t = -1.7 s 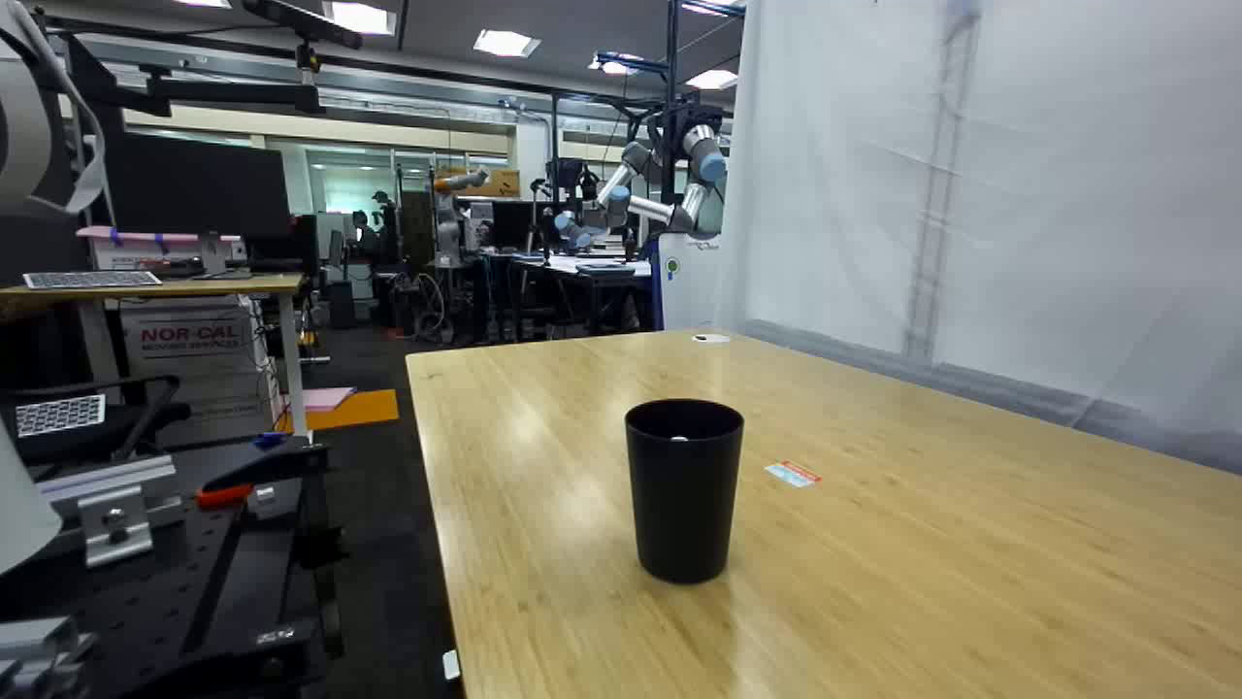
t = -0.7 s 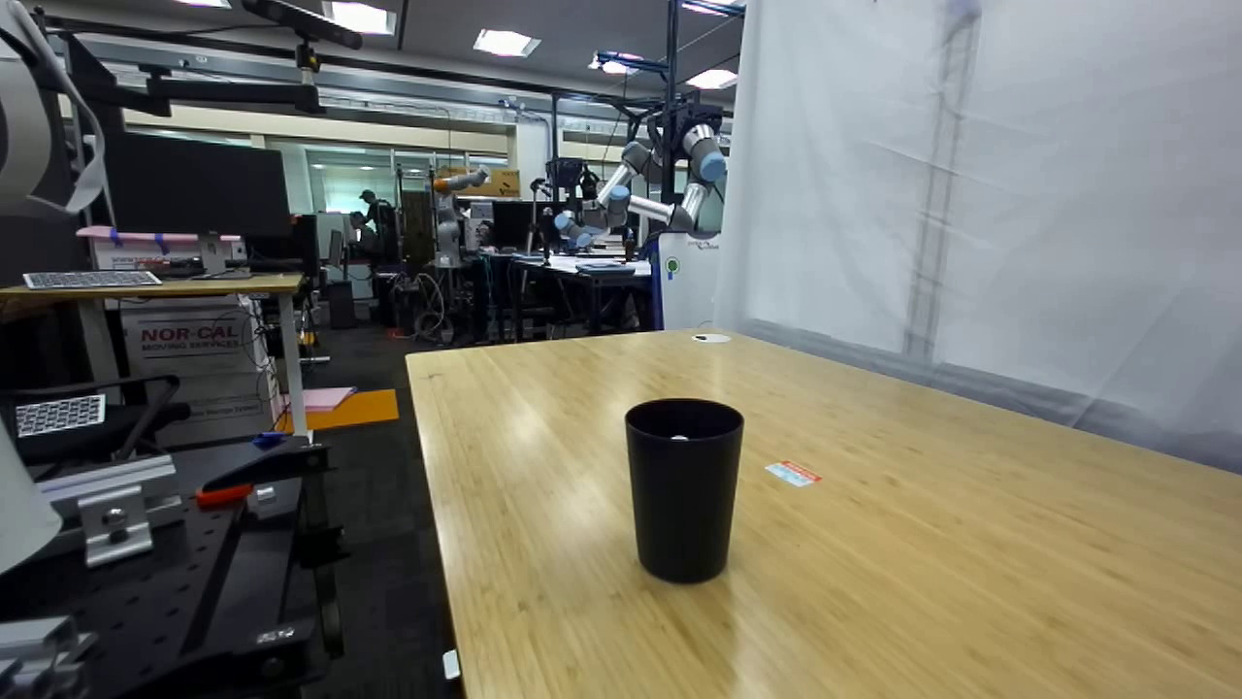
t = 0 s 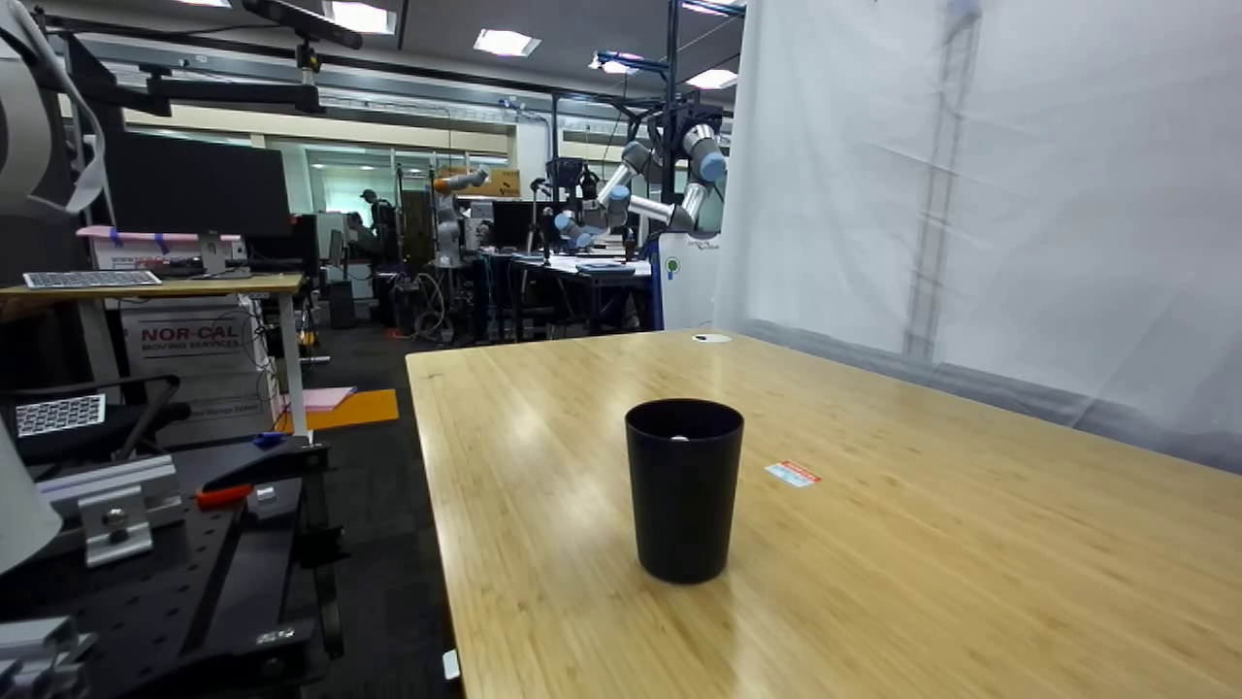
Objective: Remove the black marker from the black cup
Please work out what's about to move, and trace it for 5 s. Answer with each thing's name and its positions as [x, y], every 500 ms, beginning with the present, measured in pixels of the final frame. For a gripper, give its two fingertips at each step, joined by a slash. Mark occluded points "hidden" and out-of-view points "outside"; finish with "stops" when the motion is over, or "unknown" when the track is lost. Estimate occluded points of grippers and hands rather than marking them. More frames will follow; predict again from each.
gripper: outside outside [685, 11]/[536, 60] [737, 163]/[594, 186] [749, 235]/[619, 248] [752, 295]/[626, 298] [758, 341]/[634, 337] [772, 328]/[648, 327] [768, 332]/[644, 330] [763, 345]/[639, 340] [749, 386]/[630, 374]

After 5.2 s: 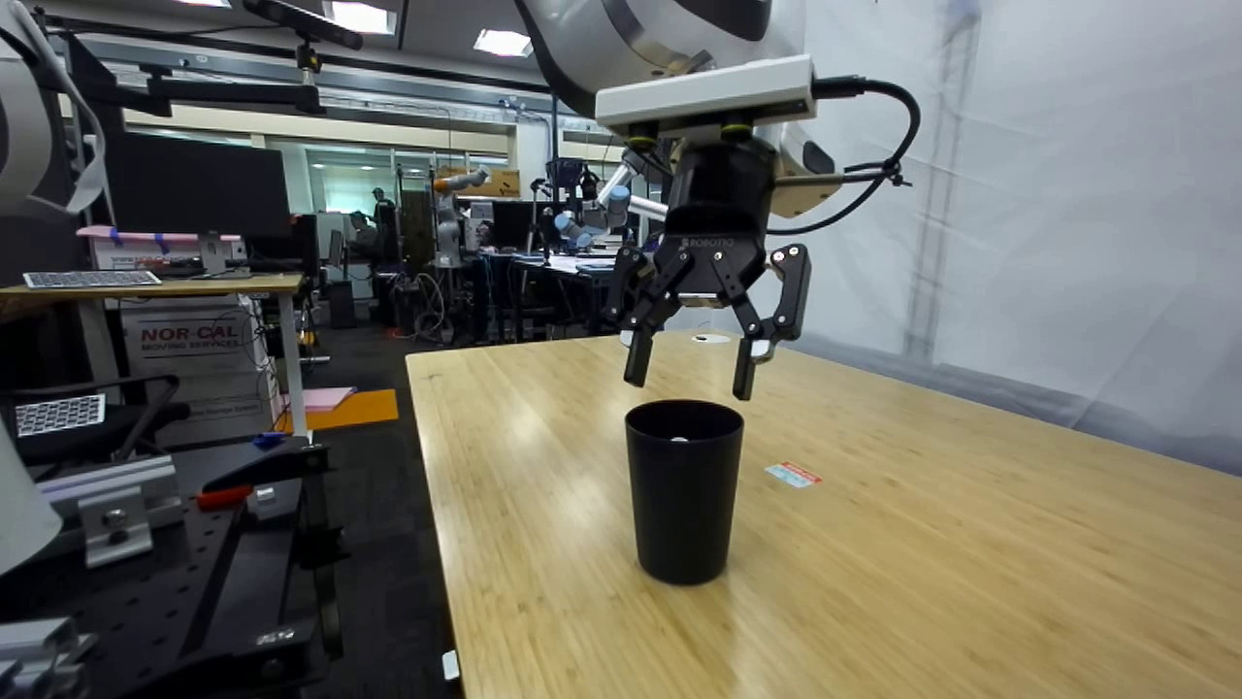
black marker with white end: [685, 487] [685, 487] [687, 487] [687, 490] [683, 493] [679, 495] [679, 495] [701, 448] [718, 375] [716, 337] [712, 305]
black cup: [683, 489] [683, 489] [685, 489] [686, 491] [683, 493] [683, 496] [685, 497] [698, 490] [709, 484] stops
gripper: [740, 397]/[638, 386] [711, 420]/[661, 413] [720, 437]/[647, 424] [716, 444]/[648, 432] [707, 453]/[646, 441] [691, 479]/[646, 469] [683, 479]/[658, 473] [712, 433]/[686, 429] [727, 359]/[701, 358] [747, 298]/[720, 301] [754, 249]/[728, 254]

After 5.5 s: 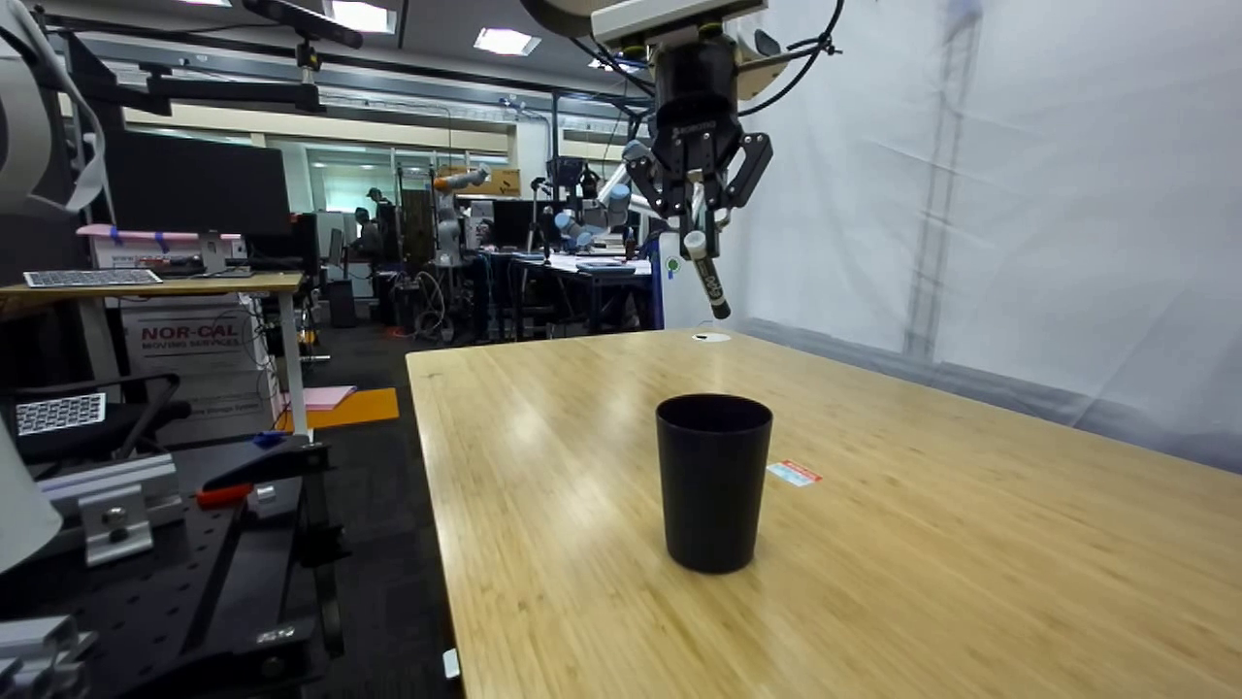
black marker with white end: [708, 276] [677, 317] [646, 358] [638, 396] [637, 417] [638, 433] [624, 443] [583, 442] [528, 439] [459, 437] hidden
gripper: [711, 256]/[691, 259] [674, 284]/[656, 285] [650, 345]/[634, 345] [644, 392]/[627, 391] [646, 413]/[630, 412] [651, 414]/[635, 413] [666, 417]/[616, 412] [691, 401]/[614, 394] [727, 321]/[648, 320] [731, 317]/[656, 312] [730, 317]/[655, 312]

